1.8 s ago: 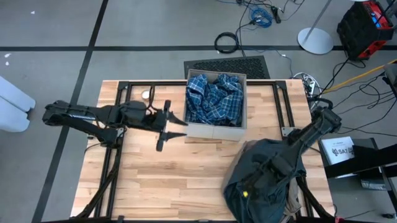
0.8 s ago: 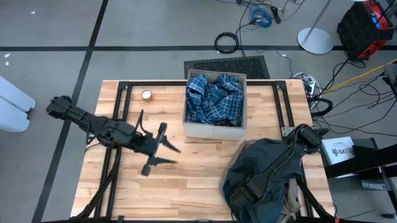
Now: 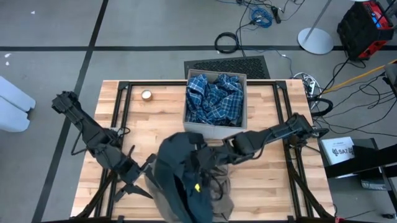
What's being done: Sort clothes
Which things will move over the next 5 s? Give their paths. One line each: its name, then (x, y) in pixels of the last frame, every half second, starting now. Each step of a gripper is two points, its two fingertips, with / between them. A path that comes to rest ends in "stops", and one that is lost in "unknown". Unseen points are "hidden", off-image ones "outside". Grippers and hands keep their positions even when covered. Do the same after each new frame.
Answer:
grey and teal jacket: (189, 178) (190, 178) (189, 178) (187, 178) (185, 178) (187, 177) (195, 175) (203, 173) (207, 172) stops
robot's left gripper: (160, 190)/(152, 199) (163, 191)/(156, 199) (170, 189)/(165, 197) (174, 190)/(169, 199) (174, 190)/(169, 199) (174, 190)/(169, 199) (173, 193)/(168, 202) (158, 183)/(151, 195) (184, 176)/(179, 186) (195, 156)/(193, 164) (197, 149)/(197, 150)
robot's right gripper: (180, 165)/(180, 164) (223, 160)/(224, 155) (231, 190)/(232, 183) (219, 202)/(218, 195) (224, 191)/(224, 185) (221, 192)/(221, 192) (223, 171)/(223, 171) (243, 164)/(243, 164) (244, 153)/(244, 153) stops

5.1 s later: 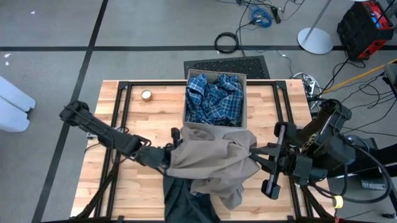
grey and teal jacket: (208, 172) (215, 159) (221, 118) (218, 120) (209, 149) (200, 178) (199, 181) (201, 182) stops
robot's left gripper: (198, 150)/(198, 151) (179, 121)/(179, 122) (119, 28)/(119, 28) (79, 34)/(79, 34) (133, 146)/(133, 146) (132, 222)/outside (158, 176)/(157, 176) (167, 164)/(167, 164) (180, 166)/(180, 166) stops
robot's right gripper: (246, 152)/(246, 152) (270, 134)/(270, 134) (327, 72)/(327, 72) (329, 69)/(329, 69) (262, 167)/(262, 167) outside (241, 184)/(241, 184) (251, 170)/(251, 170) (255, 171)/(259, 166) (259, 176)/(264, 168) (265, 176)/(266, 175)

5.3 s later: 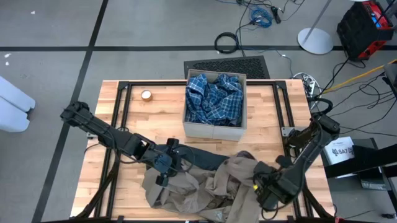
grey and teal jacket: (204, 183) (204, 183) (205, 183) (206, 183) (212, 182) (216, 182) (209, 183) (208, 183) stops
robot's left gripper: (183, 166)/(183, 166) (183, 169)/(183, 170) (184, 170)/(183, 170) (186, 172)/(186, 172) (187, 173)/(187, 174) (199, 176)/(199, 176) (208, 168)/(208, 168) (197, 161)/(195, 170) (185, 149)/(184, 163) (159, 142)/(162, 157) (154, 135)/(159, 150)
robot's right gripper: (270, 175)/(270, 175) (257, 170)/(260, 165) (250, 176)/(256, 165) (251, 175)/(253, 170) (266, 173)/(266, 173) (262, 178)/(262, 178) (219, 182)/(219, 182) (236, 172)/(236, 172) (246, 171)/(250, 163) (246, 177)/(251, 166) (249, 177)/(249, 175)

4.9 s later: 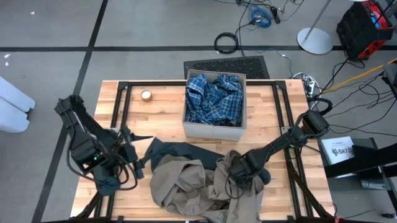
grey and teal jacket: (207, 182) (196, 184) (187, 180) (205, 155) (221, 138) (236, 120) (243, 124) (247, 127) (244, 101) (239, 68) (234, 36)
robot's left gripper: (154, 137)/(158, 151) (154, 134)/(161, 148) (154, 137)/(161, 151) (154, 136)/(160, 150) (157, 145)/(162, 159) (183, 180)/(186, 193) (203, 194)/(201, 209) (219, 199)/(217, 211) (217, 177)/(217, 177) (190, 70)/(190, 70) (207, 9)/(207, 9)
robot's right gripper: (249, 176)/(252, 171) (235, 174)/(236, 174) (220, 164)/(220, 163) (235, 116)/(235, 116) (274, 62)/(275, 62) (280, 54)/(280, 54) (282, 63)/(282, 63) (280, 66)/(281, 65) (280, 53)/(280, 53) (271, 17)/(271, 16) outside

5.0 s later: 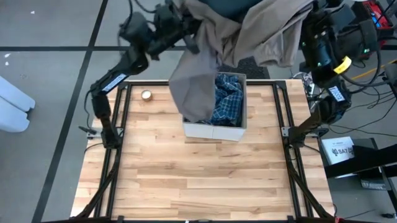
grey and teal jacket: (234, 36) (236, 52) (238, 69) (225, 75) (214, 80) (213, 80) (212, 82) (212, 82) (212, 82) (215, 80) (219, 77)
robot's left gripper: (207, 9)/(207, 9) (228, 43)/(228, 43) (245, 80)/(245, 80) (216, 92)/(216, 92) (200, 100)/(200, 100) (197, 102)/(197, 104) (179, 92)/(180, 102) (166, 103)/(168, 112) (177, 100)/(179, 109) (183, 97)/(183, 97) (209, 92)/(209, 93)
robot's right gripper: outside outside (250, 9)/(250, 9) (243, 22)/(243, 21) (209, 37)/(209, 37) (211, 35)/(212, 35) (213, 35)/(214, 34) (216, 35)/(216, 34) (216, 35)/(216, 35) (216, 35)/(216, 35) (218, 29)/(218, 29)

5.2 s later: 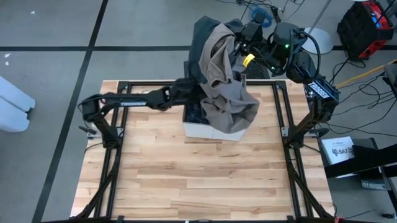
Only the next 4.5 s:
grey and teal jacket: (221, 76) (219, 77) (220, 80) (218, 85) (213, 91) (209, 97) (211, 103) stops
robot's left gripper: (215, 95)/(215, 95) (206, 110)/(206, 110) (210, 107)/(210, 108) (196, 94)/(196, 101) (177, 80)/(180, 88) (168, 98)/(168, 106) (166, 104)/(166, 112) (192, 108)/(193, 115) (202, 107)/(203, 114) (178, 90)/(180, 98)
robot's right gripper: (218, 29)/(218, 29) (218, 33)/(218, 33) (219, 32)/(219, 31) (219, 32)/(219, 32) (219, 32)/(219, 32) (189, 53)/(189, 52) (229, 84)/(229, 83) (212, 93)/(212, 93) (212, 111)/(212, 111) (215, 113)/(215, 112)

